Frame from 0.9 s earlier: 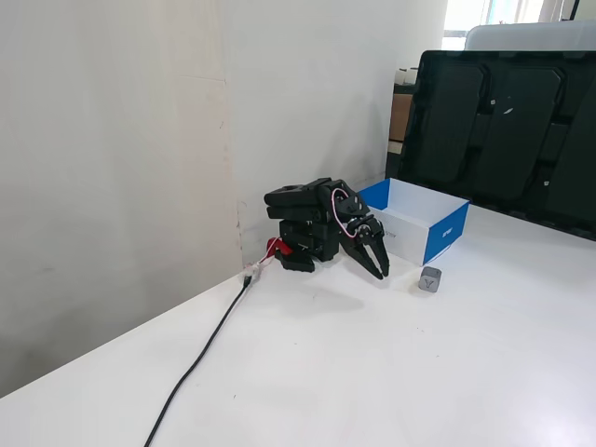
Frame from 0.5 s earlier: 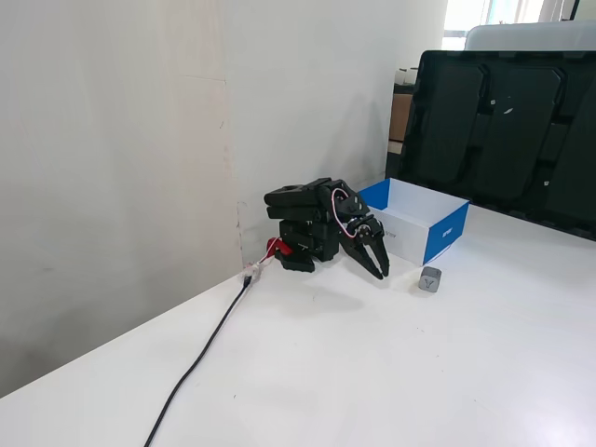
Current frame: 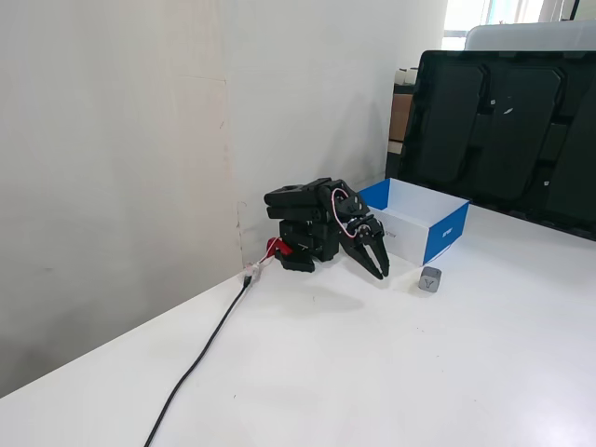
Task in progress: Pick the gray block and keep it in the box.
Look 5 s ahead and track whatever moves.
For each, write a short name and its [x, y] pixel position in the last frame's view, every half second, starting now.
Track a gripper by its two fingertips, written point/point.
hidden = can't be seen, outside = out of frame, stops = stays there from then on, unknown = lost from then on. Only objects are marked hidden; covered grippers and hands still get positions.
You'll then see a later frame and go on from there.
gray block: [429, 279] [429, 279] [429, 279] [429, 279] [428, 278] [428, 262] [429, 208] [407, 175] [392, 218] stops
black robot gripper: [382, 278]/[387, 276] [385, 276]/[390, 273] [394, 274]/[415, 270] [403, 271]/[439, 268] [411, 274]/[448, 273] [418, 266]/[442, 268] [420, 215]/[443, 210] [406, 177]/[421, 164] [406, 189]/[427, 173] [412, 224]/[419, 220] [391, 260]/[398, 256]

